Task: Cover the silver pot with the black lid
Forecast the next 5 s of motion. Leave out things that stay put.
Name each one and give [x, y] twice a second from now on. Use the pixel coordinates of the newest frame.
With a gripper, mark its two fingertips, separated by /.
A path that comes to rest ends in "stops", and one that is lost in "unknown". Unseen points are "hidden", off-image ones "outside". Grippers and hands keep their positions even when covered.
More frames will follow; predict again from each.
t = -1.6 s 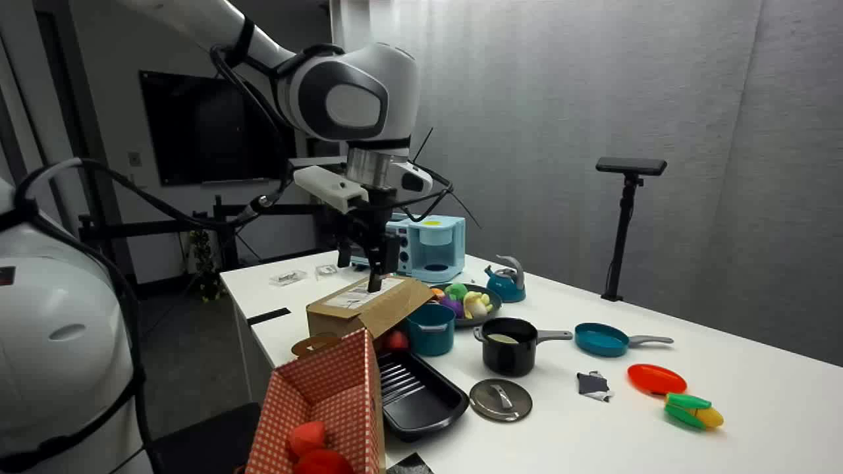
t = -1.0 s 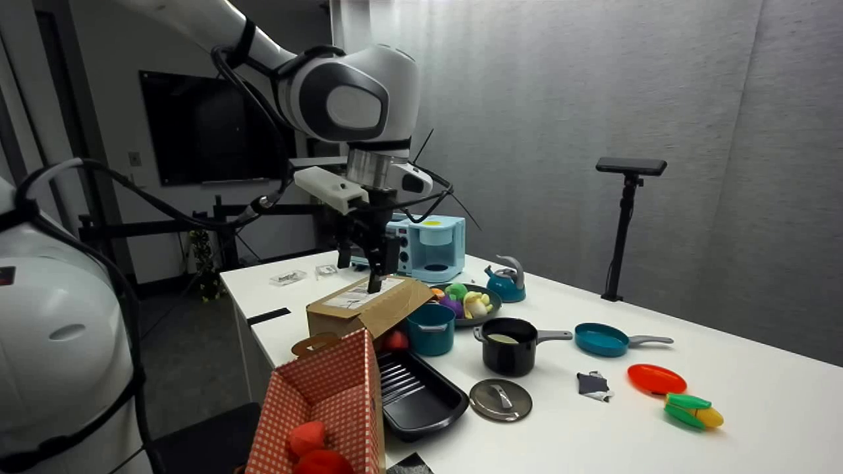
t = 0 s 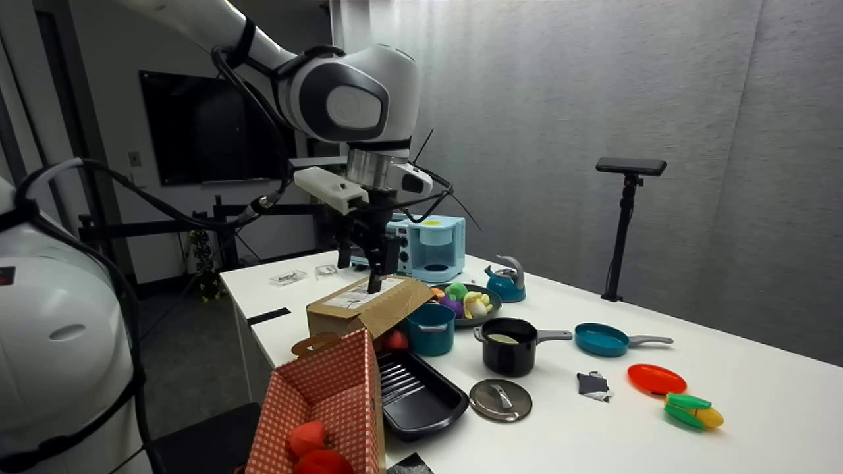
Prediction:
gripper: [373, 291]/[345, 269] [373, 291]/[345, 269] [376, 295]/[348, 273] [405, 303]/[372, 283] [448, 312]/[408, 295] [476, 323]/[431, 311] [493, 333]/[445, 325] [499, 348]/[451, 342] [505, 353]/[459, 351] [508, 358]/[465, 360] [513, 364]/[471, 369]

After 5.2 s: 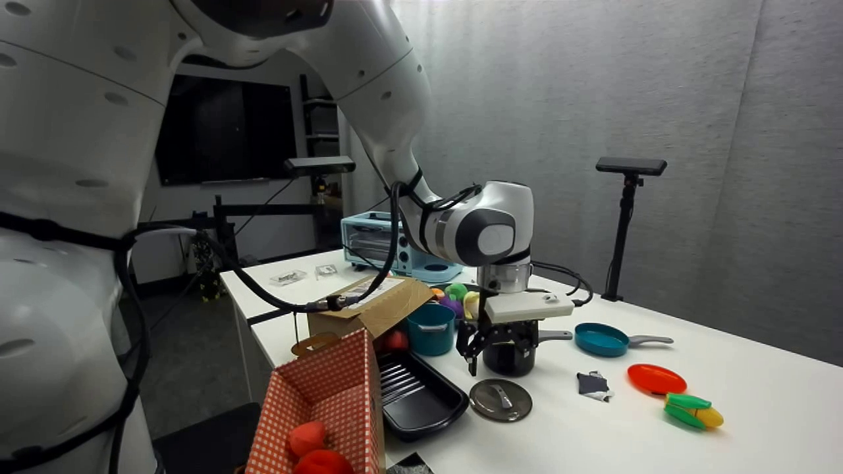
glass lid with dark rim: [501, 400] [501, 400] [496, 402] [496, 402] [497, 400] [497, 378] [493, 350] [488, 334] [487, 322] [500, 311] [514, 302]
gripper: [515, 368]/[473, 374] [513, 385]/[475, 389] [506, 396]/[478, 399] [498, 396]/[491, 397] [499, 396]/[491, 397] [501, 374]/[493, 375] [496, 342]/[488, 343] [494, 332]/[486, 333] [488, 318]/[481, 318] [496, 304]/[488, 304] [519, 299]/[511, 299]

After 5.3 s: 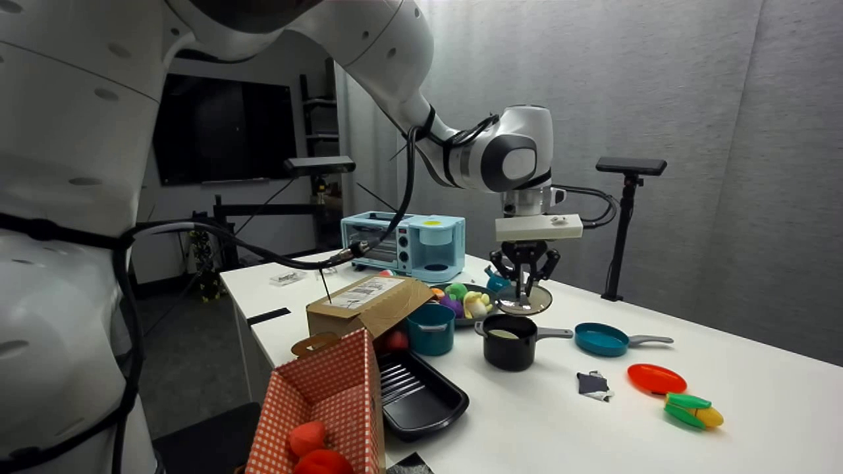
glass lid with dark rim: [524, 300] [528, 300] [528, 302] [527, 302] [524, 304] [508, 315] [491, 320] [475, 317] [459, 314] [456, 310] [470, 307]
gripper: [527, 297]/[519, 297] [531, 297]/[523, 297] [531, 299]/[523, 299] [530, 300]/[522, 300] [528, 301]/[520, 301] [527, 302]/[519, 302] [467, 333]/[460, 332] [441, 338]/[434, 337] [446, 319]/[438, 318] [462, 303]/[455, 303] [471, 305]/[464, 305]

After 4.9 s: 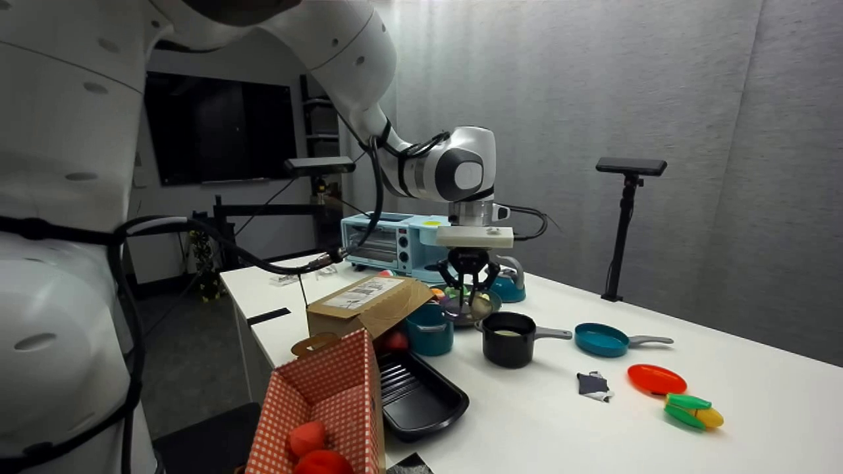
glass lid with dark rim: [468, 307] [482, 307] [497, 308] [504, 313] [506, 320] stops
gripper: [470, 305]/[463, 305] [478, 303]/[471, 302] [500, 301]/[493, 301] [511, 312]/[504, 312] [515, 316]/[502, 315] [520, 316]/[485, 314] [517, 316]/[478, 313] [520, 305]/[480, 302] [523, 268]/[476, 268] [469, 289]/[419, 285] [429, 314]/[384, 306]

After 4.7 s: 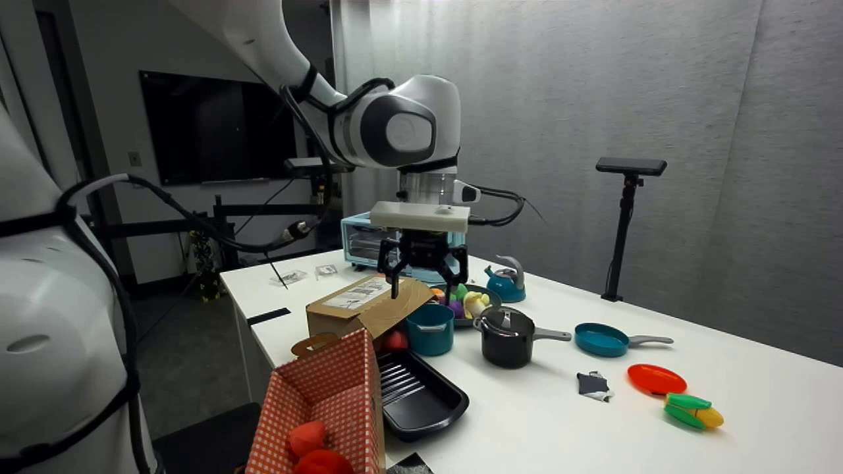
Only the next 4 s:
gripper: [446, 304]/[397, 298] [422, 315]/[378, 308] [423, 298]/[382, 291] [432, 285]/[391, 277] stops

